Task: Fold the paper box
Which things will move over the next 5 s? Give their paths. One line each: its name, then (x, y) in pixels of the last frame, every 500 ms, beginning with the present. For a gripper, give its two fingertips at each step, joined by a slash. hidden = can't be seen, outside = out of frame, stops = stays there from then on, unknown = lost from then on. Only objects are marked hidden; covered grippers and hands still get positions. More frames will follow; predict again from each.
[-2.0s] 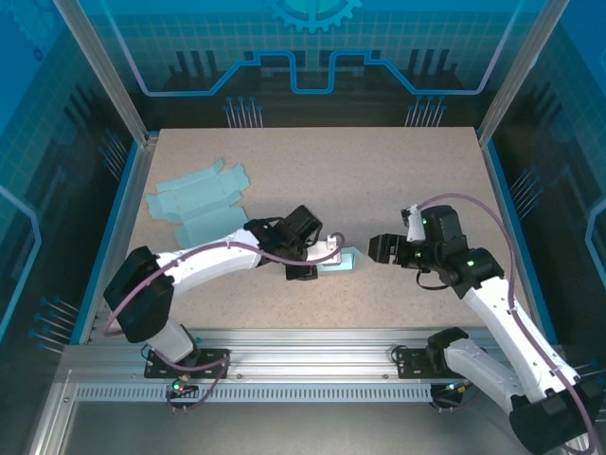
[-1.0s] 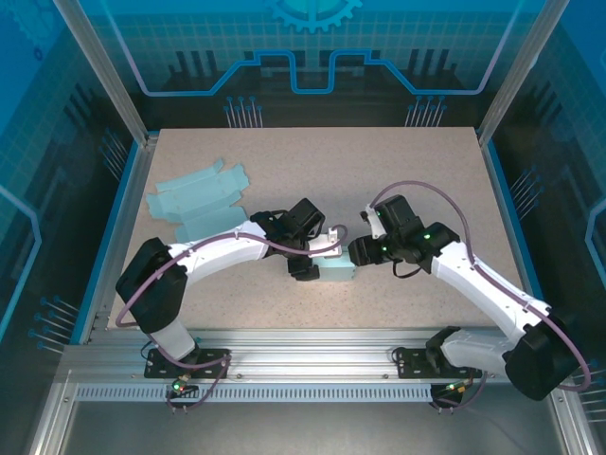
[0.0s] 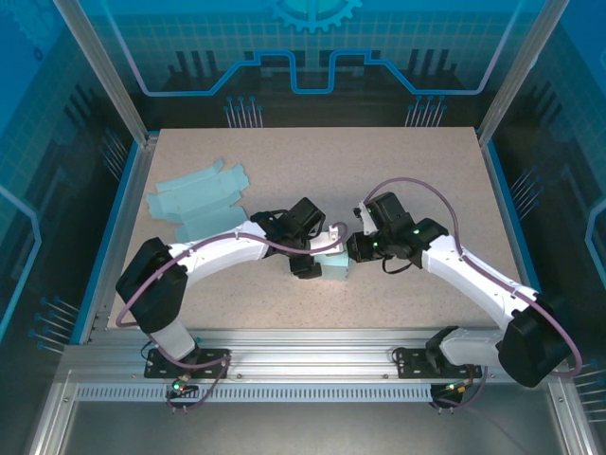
light blue folded paper box: (321, 260) (317, 258) (316, 255) (314, 252) (313, 251) (312, 249) (310, 248) (310, 248) (307, 248) (304, 247) (300, 245)
robot's left gripper: (313, 245)/(317, 269) (312, 246)/(316, 269) (305, 241)/(311, 265) (300, 239)/(306, 260) (299, 240)/(305, 262) (299, 240)/(305, 262) (301, 242)/(306, 261) (301, 245)/(305, 262) (300, 239)/(307, 262) (287, 228)/(300, 255) (266, 219)/(285, 238)
robot's right gripper: (350, 249)/(354, 249) (346, 248)/(355, 247) (345, 251)/(356, 250) (344, 253)/(351, 252) (344, 246)/(358, 244) (341, 243)/(349, 242) (338, 242)/(340, 241) (334, 239)/(337, 239) (337, 238)/(338, 238) (336, 239)/(337, 239) (330, 238)/(331, 238)

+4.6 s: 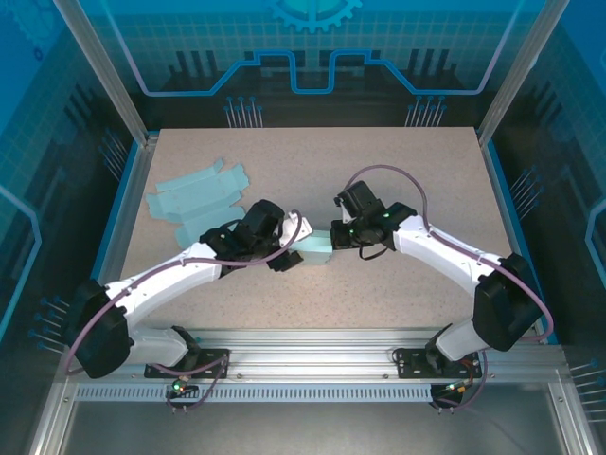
robot's left gripper: (284, 227)/(298, 253) (262, 221)/(278, 237) (257, 222)/(269, 231) (262, 220)/(268, 223) (273, 228)/(275, 229) (271, 230)/(272, 231) (270, 228)/(271, 228) stops
robot's right gripper: (335, 239)/(336, 239) (330, 238)/(331, 238) (331, 237)/(332, 237) (330, 238)/(331, 237) (333, 236)/(334, 236) (330, 234)/(331, 233) (326, 233)/(328, 233) (321, 234)/(329, 234) (320, 239)/(331, 238) (322, 241)/(329, 240) (317, 240)/(327, 240)

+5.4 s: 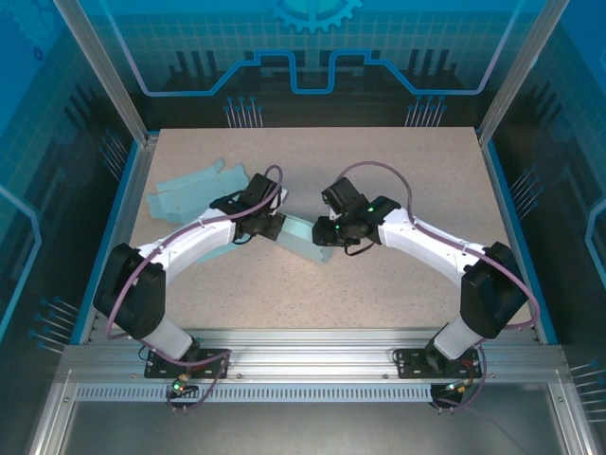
light blue folded paper box: (304, 239) (310, 239) (314, 239) (316, 239) (317, 240) (318, 242) (320, 245) stops
robot's left gripper: (273, 224)/(273, 224) (281, 228)/(281, 228) (284, 230)/(285, 230) (287, 228)/(288, 228) (287, 228)/(288, 229) (288, 228)/(289, 229) (282, 228)/(293, 232) (277, 240)/(298, 249) (273, 239)/(299, 248) (280, 227)/(301, 227) (290, 231)/(297, 230)
robot's right gripper: (317, 238)/(327, 238) (329, 239)/(335, 239) (334, 237)/(340, 238) (328, 236)/(345, 236) (335, 223)/(356, 225) (334, 226)/(354, 229) (339, 228)/(357, 233) stops

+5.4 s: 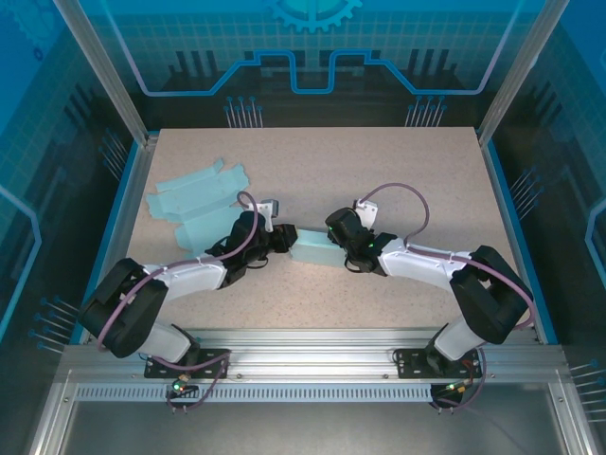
light blue folded paper box: (318, 247) (317, 248) (317, 248) (318, 248) (319, 247) (317, 247) (317, 247) (323, 240) (328, 233) (341, 220) (364, 200)
robot's left gripper: (291, 231)/(295, 231) (290, 231)/(295, 231) (290, 231)/(294, 231) (290, 231)/(294, 231) (289, 233)/(294, 232) (276, 237)/(291, 237) (288, 228)/(307, 252) (303, 228)/(312, 256) (306, 237)/(309, 250) (328, 210)/(330, 223) (352, 185)/(353, 207)
robot's right gripper: (339, 224)/(357, 231) (328, 216)/(352, 218) (318, 233)/(349, 233) (330, 243)/(358, 245) (344, 243)/(352, 244) (344, 239)/(349, 240) (343, 240)/(351, 242) (342, 240)/(350, 242) (348, 245)/(358, 246) (375, 241)/(411, 245) (411, 242)/(448, 251)

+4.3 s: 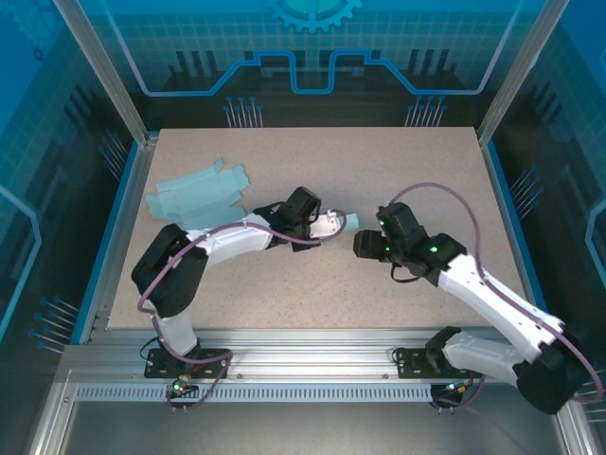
light blue folded paper box: (331, 228) (354, 208) (368, 196) stops
light blue flat box blank: (200, 209) (200, 209) (200, 209) (200, 209) (200, 209) (200, 209) (210, 201) (245, 193) (253, 191) stops
robot's left gripper: (313, 225)/(316, 239) (349, 191)/(350, 204) (351, 194)/(353, 224) (275, 169)/(306, 191) (164, 230)/(190, 209) (171, 237)/(187, 216) (183, 215)/(184, 215) (229, 208)/(229, 208) (229, 242)/(242, 233) (223, 219)/(233, 206) (230, 210)/(232, 208)
robot's right gripper: (360, 242)/(383, 244) (400, 243)/(438, 251) (411, 243)/(448, 251) (403, 244)/(441, 249) (397, 247)/(434, 251) (395, 247)/(432, 251) (389, 248)/(425, 251) (381, 246)/(417, 250) (355, 242)/(387, 246) stops

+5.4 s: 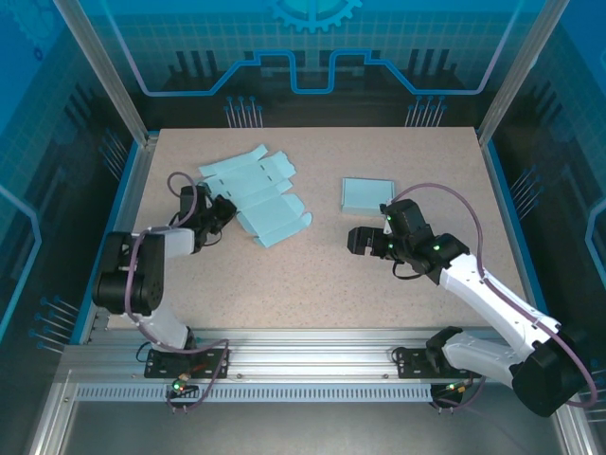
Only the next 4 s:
light blue flat box blank: (256, 195) (272, 200) (288, 206) (304, 200) (310, 202) (310, 200) (310, 199) (309, 206) (308, 219)
robot's left gripper: (233, 207)/(233, 207) (252, 216)/(253, 216) (260, 214)/(260, 214) (269, 210)/(269, 210) (271, 214)/(271, 214) (271, 212)/(270, 212) (271, 212)/(270, 213) (274, 211)/(274, 211) (264, 200)/(273, 210)
robot's right gripper: (354, 239)/(386, 243) (359, 225)/(384, 231) (362, 227)/(387, 225) (353, 220)/(371, 212) (348, 198)/(364, 186) (348, 197)/(362, 183) (352, 189)/(361, 178) (362, 187)/(362, 187) (364, 201)/(364, 201)

